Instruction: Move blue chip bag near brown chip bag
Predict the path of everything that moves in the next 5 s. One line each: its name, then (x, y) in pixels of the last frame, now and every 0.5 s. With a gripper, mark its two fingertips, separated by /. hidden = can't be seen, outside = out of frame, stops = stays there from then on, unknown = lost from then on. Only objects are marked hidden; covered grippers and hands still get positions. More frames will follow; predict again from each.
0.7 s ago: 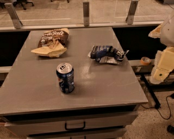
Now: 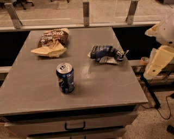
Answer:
blue chip bag: (108, 55) (108, 55) (108, 55) (106, 51) (105, 47) (101, 42) (92, 33) (84, 30) (77, 32) (76, 42) (77, 45)
robot gripper: (147, 77)/(146, 33) (131, 70)/(134, 33) (116, 64)/(121, 33) (112, 54)/(116, 34) (109, 45)/(111, 35) (103, 36)/(104, 32) (93, 26)/(94, 23) (85, 24)/(86, 20) (79, 26)/(80, 22) (80, 36)/(83, 20) (91, 39)/(96, 15)

